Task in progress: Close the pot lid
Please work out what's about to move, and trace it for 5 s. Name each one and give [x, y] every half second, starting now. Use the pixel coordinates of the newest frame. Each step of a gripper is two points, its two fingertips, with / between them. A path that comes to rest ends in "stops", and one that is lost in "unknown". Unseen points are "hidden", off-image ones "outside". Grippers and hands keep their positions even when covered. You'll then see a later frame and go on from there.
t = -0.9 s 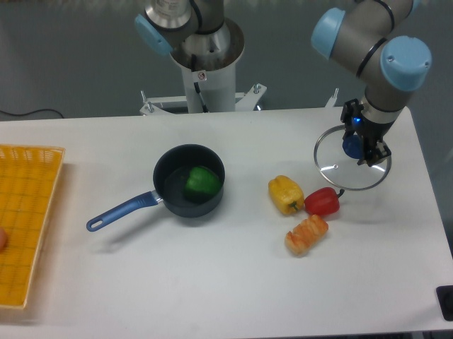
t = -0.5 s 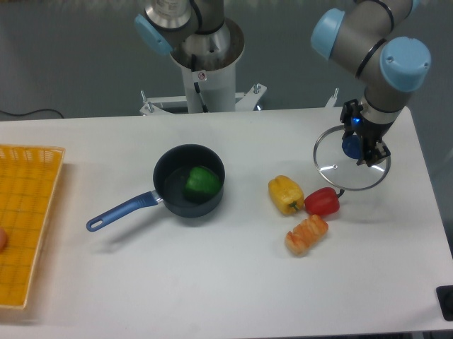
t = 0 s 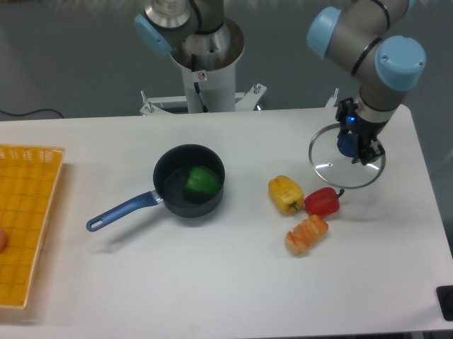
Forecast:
glass lid with blue knob: [347, 156] [326, 149] [294, 153] [261, 158] [236, 158] [214, 162] [196, 167] [191, 170] [189, 171] stops
gripper: [356, 156]/[344, 137] [335, 149]/[323, 130] [306, 150]/[294, 131] [267, 160]/[254, 141] [243, 156]/[231, 138] [216, 158]/[203, 141] [202, 165]/[189, 148] [196, 168]/[183, 152] [195, 171]/[182, 155] [193, 172]/[180, 156] [191, 172]/[178, 156]

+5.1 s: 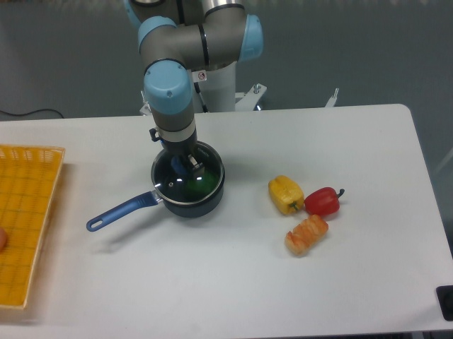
gripper: [191, 172]/[178, 156] [191, 172]/[179, 156] [191, 173]/[179, 157] [192, 173]/[179, 158] [192, 174]/[180, 158] [193, 174]/[180, 157] [193, 175]/[179, 157] [195, 177]/[177, 153] [197, 178]/[176, 152] [202, 174]/[180, 148] [255, 155]/[234, 125]

